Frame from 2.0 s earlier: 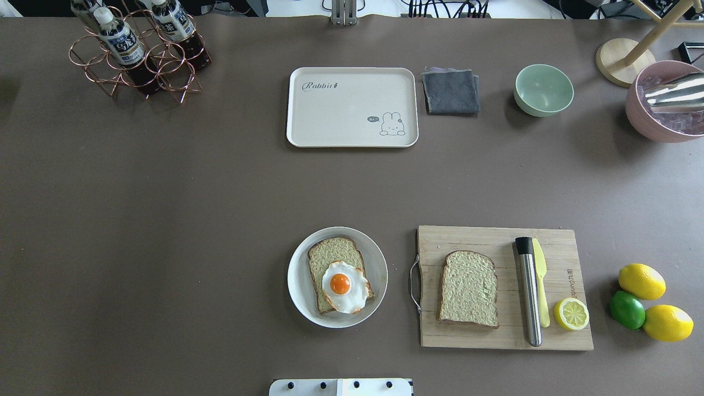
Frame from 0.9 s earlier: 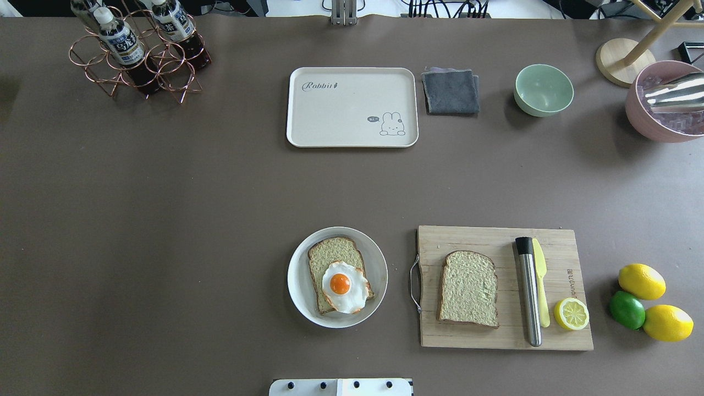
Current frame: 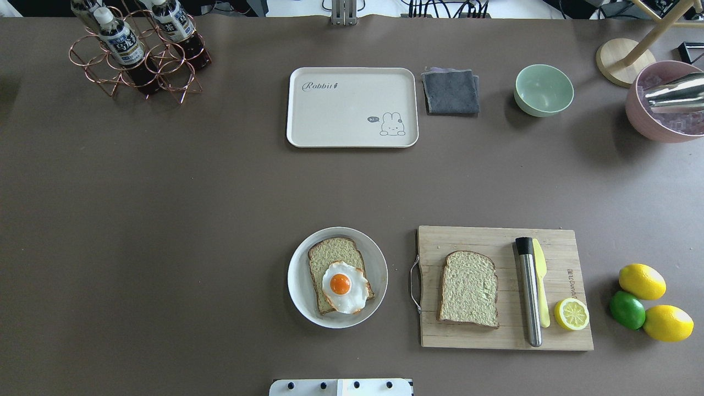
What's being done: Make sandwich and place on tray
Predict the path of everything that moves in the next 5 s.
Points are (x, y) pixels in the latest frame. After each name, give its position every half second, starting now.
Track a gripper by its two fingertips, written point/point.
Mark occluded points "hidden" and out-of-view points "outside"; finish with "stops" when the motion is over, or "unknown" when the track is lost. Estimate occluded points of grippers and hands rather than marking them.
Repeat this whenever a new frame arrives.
robot's left gripper: outside outside/(9, 121) (23, 103)/(57, 103) (78, 124)/(118, 120) (120, 142)/(159, 137) (139, 155)/(179, 150) (142, 158)/(181, 153) stops
robot's right gripper: outside (698, 118)/outside (649, 122)/(686, 115) (572, 123)/(609, 127) (519, 154)/(555, 162) (507, 225)/(544, 230) (481, 271)/(519, 272) (474, 283)/(510, 282) (470, 289)/(504, 288) (474, 294)/(494, 293) (477, 294)/(496, 294)

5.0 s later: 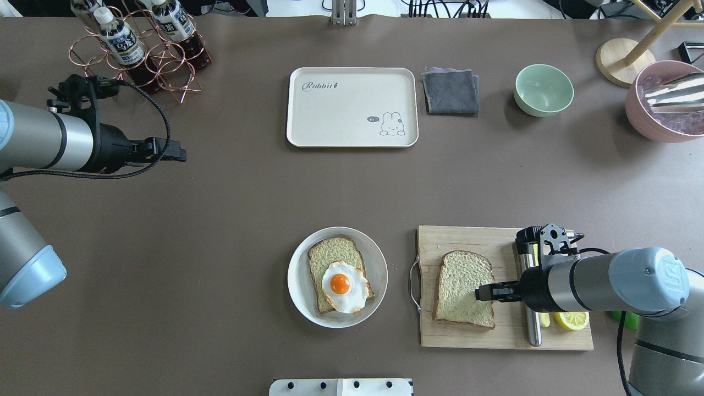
slice of bread: (465, 289) (459, 289) (454, 286) (415, 278) (378, 285) (356, 286) (349, 277) (347, 274) (345, 274) (343, 274) (338, 277)
robot's right gripper: (477, 294)/(496, 294) (481, 292)/(483, 292) (472, 287)/(473, 287) (432, 278)/(433, 279) (389, 294)/(390, 294) (378, 292)/(379, 292) (371, 278)/(372, 278) (370, 275)/(371, 275) (369, 275)/(371, 275) (366, 276)/(367, 276) (355, 278)/(365, 278)

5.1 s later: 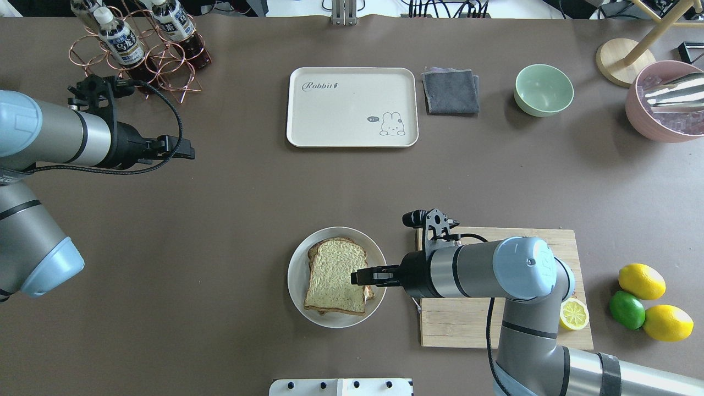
slice of bread: (337, 277) (337, 277) (337, 277) (337, 277) (337, 277) (337, 277) (340, 277) (344, 277) (349, 266) (356, 244) (371, 193)
white round plate: (338, 277) (338, 277) (338, 277) (338, 277) (338, 277) (338, 277) (341, 277) (344, 277) (349, 267) (356, 245) (371, 196)
slice of bread: (339, 274) (339, 274) (339, 274) (339, 274) (339, 274) (339, 274) (342, 274) (345, 275) (350, 265) (358, 245) (372, 197)
fried egg: (345, 287) (345, 287) (345, 287) (345, 287) (345, 287) (345, 287) (348, 288) (352, 288) (357, 278) (365, 256) (382, 206)
robot's left gripper: (154, 159)/(193, 154) (161, 156)/(200, 151) (198, 173)/(236, 164) (236, 214)/(274, 204) (263, 259)/(297, 251) (281, 280)/(300, 276) (287, 282)/(302, 279) (294, 281)/(298, 280) (305, 274)/(306, 274) (307, 251)/(308, 251) (324, 211)/(325, 210)
robot's right gripper: (353, 278)/(368, 278) (357, 256)/(390, 258) (401, 197)/(434, 205) (476, 148)/(510, 157) (534, 140)/(568, 145) (549, 139)/(584, 143) (551, 140)/(585, 144) (552, 140)/(587, 144) (560, 137)/(596, 142) (564, 135)/(599, 140) (572, 132)/(607, 136)

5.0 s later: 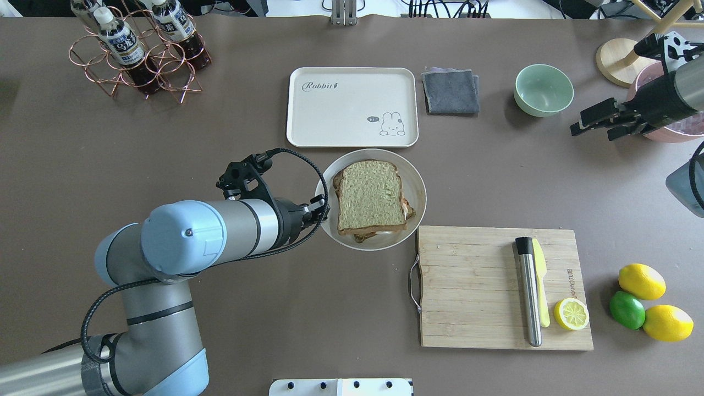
slice of bread: (371, 197) (377, 152) (371, 113) (363, 98) stops
white round plate: (371, 200) (373, 155) (365, 117) (356, 101) stops
slice of bread: (372, 201) (373, 157) (365, 119) (356, 103) stops
fried egg: (382, 210) (384, 163) (375, 122) (366, 107) stops
robot's left gripper: (322, 215)/(323, 214) (332, 175)/(333, 174) (329, 139)/(330, 138) (323, 124)/(324, 123) (322, 125)/(323, 124) (314, 125)/(336, 103) (291, 104)/(322, 81) (229, 91)/(265, 78) (200, 81)/(238, 67) (138, 107)/(175, 96) (31, 130)/(64, 127)
robot's right gripper: (572, 132)/(606, 137) (578, 130)/(612, 134) (581, 130)/(615, 134) (584, 128)/(618, 133) (585, 127)/(619, 132) (588, 126)/(621, 131) (590, 124)/(624, 130) (612, 111)/(646, 116) (625, 100)/(660, 104) (629, 111)/(665, 116) (670, 121)/outside

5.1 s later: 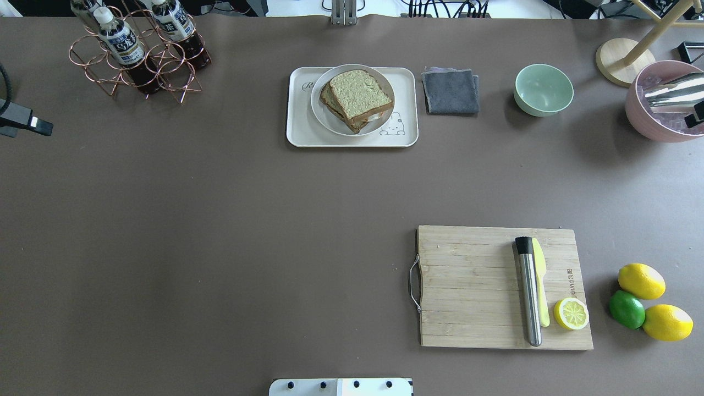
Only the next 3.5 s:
robot's left gripper: (15, 134)/(47, 133) outside outside outside outside outside stops
robot's right gripper: (686, 123)/outside outside outside outside outside outside stops

